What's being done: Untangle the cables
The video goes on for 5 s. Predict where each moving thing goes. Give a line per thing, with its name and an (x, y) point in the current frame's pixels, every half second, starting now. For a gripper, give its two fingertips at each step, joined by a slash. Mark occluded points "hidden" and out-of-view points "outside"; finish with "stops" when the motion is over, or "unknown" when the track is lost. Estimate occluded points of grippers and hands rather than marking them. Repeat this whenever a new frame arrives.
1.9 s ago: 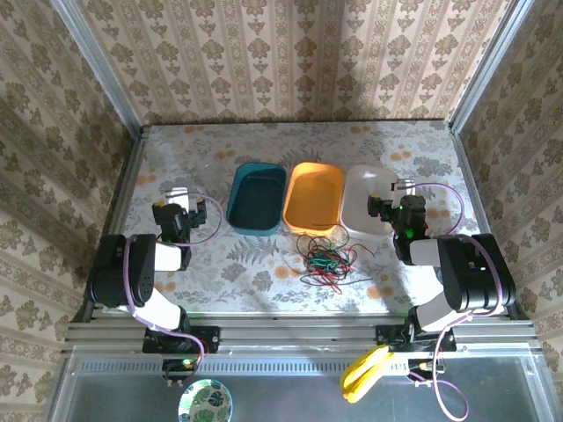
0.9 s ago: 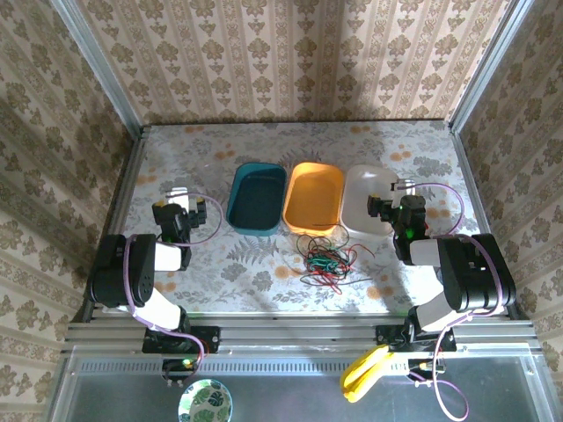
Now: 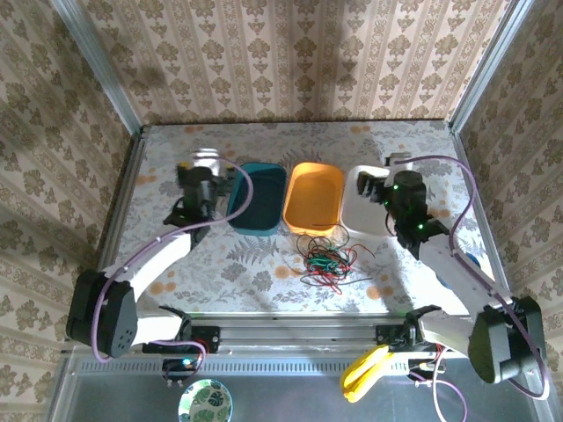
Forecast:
black cable: (317, 247) (317, 247) (315, 233) (315, 216) (320, 189) (337, 148) (357, 159) (363, 196) (364, 210) stops
green cable: (326, 263) (326, 263) (326, 259) (323, 252) stops
red cable: (331, 266) (331, 266) (328, 263) (323, 257) stops
left gripper: (229, 190)/(229, 181) (278, 223)/(278, 212) (287, 223)/(288, 212) (296, 226)/(299, 215) (308, 234)/(312, 224) (311, 240)/(316, 230) (306, 237)/(312, 225) (303, 232)/(309, 219) stops
right gripper: (361, 193)/(362, 182) (315, 255)/(310, 245) (317, 233)/(314, 227) (321, 209)/(319, 206) (329, 179)/(328, 176) (354, 142)/(354, 138) (372, 149)/(372, 145) (370, 184)/(370, 180) (361, 197)/(362, 190) (337, 222)/(335, 214) (327, 235)/(323, 230)

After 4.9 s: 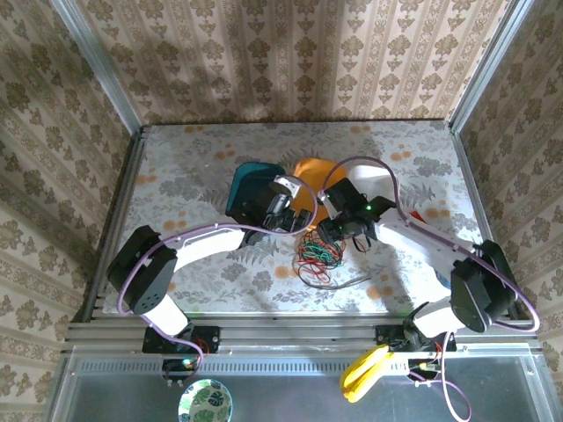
black cable: (331, 243) (331, 235) (341, 211) (359, 178) (379, 130) (400, 121) (380, 178) (372, 204) (367, 212) stops
left gripper: (304, 229)/(310, 216) (313, 246)/(321, 235) (318, 252)/(324, 245) (321, 254)/(325, 248) (320, 255)/(325, 250) (318, 257)/(323, 251) (321, 247)/(331, 234) (304, 218)/(311, 202) (298, 217)/(302, 202) (297, 229)/(305, 214) (295, 244)/(305, 231)
right gripper: (325, 239)/(321, 234) (334, 220)/(332, 216) (356, 175)/(356, 172) (393, 136)/(393, 132) (424, 99)/(424, 95) (425, 94)/(425, 91) (403, 145)/(403, 141) (389, 183)/(389, 180) (371, 205)/(371, 200) (359, 205)/(361, 196) (356, 202)/(358, 191)

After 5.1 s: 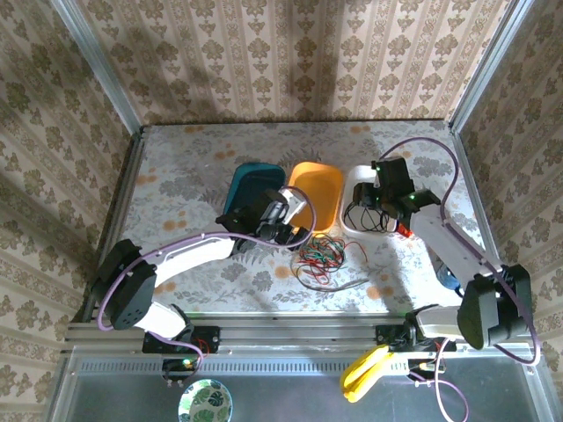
black cable: (328, 254) (328, 254) (328, 254) (333, 243) (338, 232) (342, 222) (346, 222) (353, 217) (374, 199) (409, 171) (393, 185)
black cable: (323, 279) (323, 279) (323, 279) (330, 278) (338, 276) (345, 275) (344, 275) (343, 274) (336, 274) (315, 278) (315, 278)
green cable: (323, 253) (323, 253) (323, 253) (329, 248) (335, 242) (341, 236) (344, 236) (343, 237) (328, 242) (307, 248) (306, 246)
red cable: (322, 260) (322, 260) (322, 260) (328, 256) (335, 253) (341, 249) (341, 249) (340, 250) (328, 252) (309, 256) (308, 255)
left gripper: (294, 247)/(304, 235) (293, 275)/(304, 264) (294, 273)/(304, 263) (300, 270)/(310, 260) (307, 266)/(316, 256) (313, 262)/(322, 253) (321, 259)/(330, 250) (317, 256)/(324, 249) (300, 258)/(304, 254) (281, 264)/(285, 261) (281, 263)/(285, 260)
right gripper: (355, 201)/(357, 191) (330, 258)/(325, 250) (338, 254)/(335, 250) (341, 242)/(339, 238) (345, 230)/(343, 226) (348, 218)/(347, 215) (352, 217)/(351, 213) (361, 212)/(361, 208) (385, 203)/(386, 200) (407, 193)/(408, 189) (395, 197)/(396, 193)

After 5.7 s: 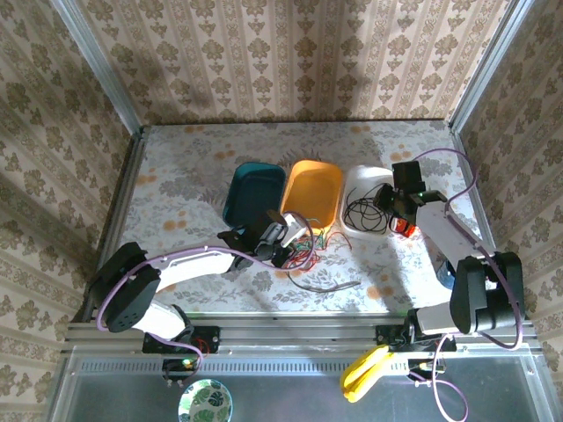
black cable: (314, 278) (315, 278) (315, 278) (319, 273) (325, 264) (330, 255) (333, 252) (333, 253) (337, 229) (347, 167) (371, 186)
right gripper: (377, 202)/(378, 198) (352, 229)/(351, 223) (328, 256)/(323, 248) (322, 257)/(317, 249) (328, 241)/(325, 235) (335, 224)/(334, 220) (335, 220)/(334, 215) (331, 223)/(328, 216) (338, 206)/(336, 199) (362, 160)/(362, 156) (375, 167)/(375, 163)

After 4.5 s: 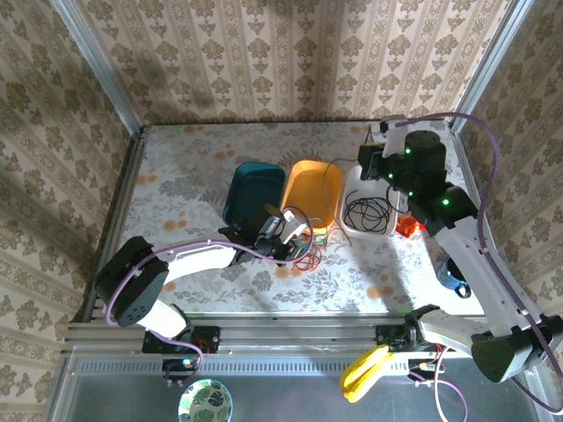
black cable: (347, 167) (371, 186) (371, 213) (368, 215) hidden hidden hidden (368, 215) stops
green cable: (307, 240) (307, 240) (307, 240) (307, 240) (307, 240) (307, 240) (312, 233) (319, 225) (317, 218) (318, 217) (323, 220)
left gripper: (284, 259)/(288, 256) (284, 259)/(288, 256) (284, 259)/(288, 256) (285, 259)/(289, 256) (285, 259)/(289, 256) (286, 259)/(289, 256) (287, 258)/(294, 251) (289, 257)/(299, 245) (288, 263)/(298, 252) (280, 256)/(290, 243) (279, 234)/(288, 222)
right gripper: (362, 160)/(362, 156) (375, 167)/(375, 163) (367, 197)/(367, 191) (354, 210)/(354, 201) (339, 220)/(337, 212) (324, 229)/(321, 222) (326, 220)/(324, 215) (331, 207)/(331, 203) (333, 195)/(333, 191) (338, 193)/(338, 189) (347, 197)/(347, 193)

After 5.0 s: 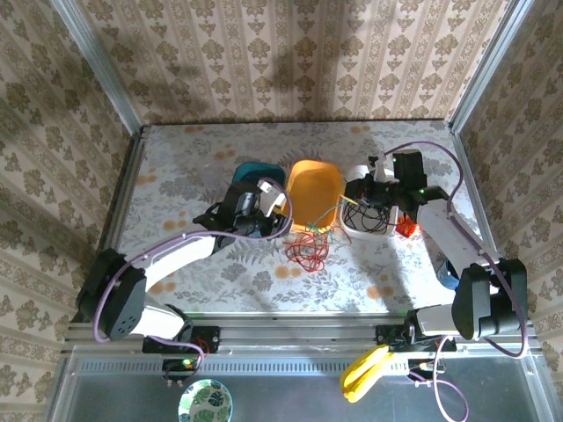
green cable: (323, 220) (327, 222) (332, 227) (340, 224) (349, 222) (352, 221) (352, 220) (354, 215) (349, 212) (363, 217) (341, 214)
red cable: (311, 250) (311, 251) (314, 252) (319, 255) (324, 257) (325, 258) (324, 258) (319, 258) (295, 254) (284, 252) (281, 252)
left gripper: (279, 234)/(288, 222) (297, 232)/(304, 222) (304, 238)/(311, 229) (303, 243)/(311, 233) (303, 249)/(311, 238) (309, 254)/(318, 244) (323, 258)/(328, 252) (307, 258)/(311, 254) (269, 263)/(272, 260) (257, 259)/(262, 253) (275, 249)/(285, 235)
right gripper: (347, 197)/(347, 193) (353, 200)/(353, 196) (353, 200)/(353, 197) (366, 198)/(366, 194) (380, 195)/(380, 191) (384, 193)/(384, 189) (386, 194)/(386, 190) (395, 190)/(395, 186) (401, 189)/(401, 186) (400, 191)/(400, 187) (373, 183)/(373, 179)

